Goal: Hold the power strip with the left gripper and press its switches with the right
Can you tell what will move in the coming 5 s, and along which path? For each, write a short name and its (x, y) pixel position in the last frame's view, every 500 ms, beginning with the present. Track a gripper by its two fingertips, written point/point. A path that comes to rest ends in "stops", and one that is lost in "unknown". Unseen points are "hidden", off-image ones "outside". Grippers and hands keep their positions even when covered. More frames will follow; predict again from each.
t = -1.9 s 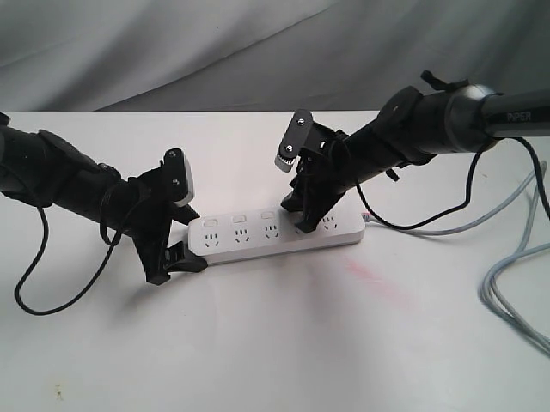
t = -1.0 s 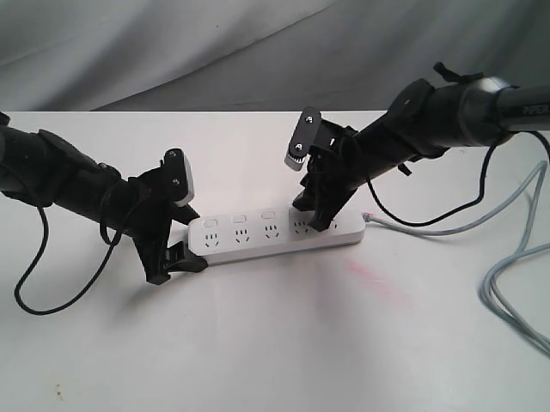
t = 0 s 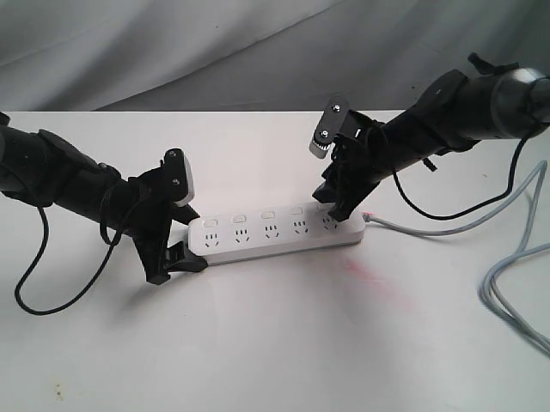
robot's right gripper: (315, 198)/(324, 179) (315, 205)/(324, 186) (316, 210)/(326, 191) (317, 213)/(327, 194) (324, 215)/(333, 196) (324, 205)/(334, 186) (319, 131)/(333, 108) (386, 160)/(407, 130) (433, 227)/(433, 227) (429, 229)/(429, 229) (479, 171)/(479, 171)

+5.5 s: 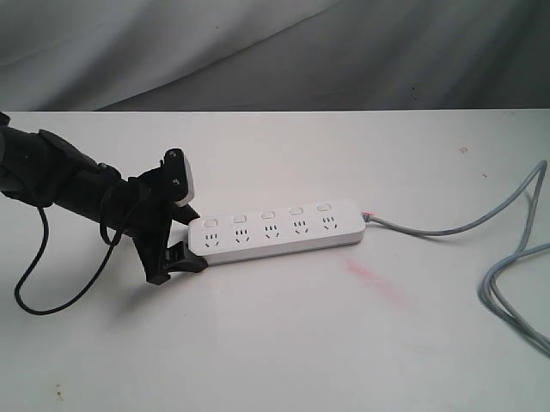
robot's left gripper: (199, 223)/(205, 267) (199, 223)/(205, 267) (199, 223)/(205, 267) (199, 223)/(205, 267) (199, 223)/(205, 267) (199, 223)/(205, 267) (198, 217)/(207, 274) (174, 164)/(203, 216) (66, 105)/(121, 121) (71, 106)/(71, 106) outside

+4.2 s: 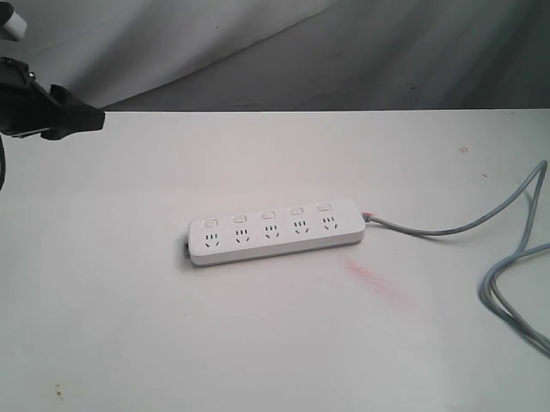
robot's left gripper: (76, 106)/(103, 114) (38, 70)/(38, 70) (1, 141)/(1, 141) outside outside outside outside outside outside stops

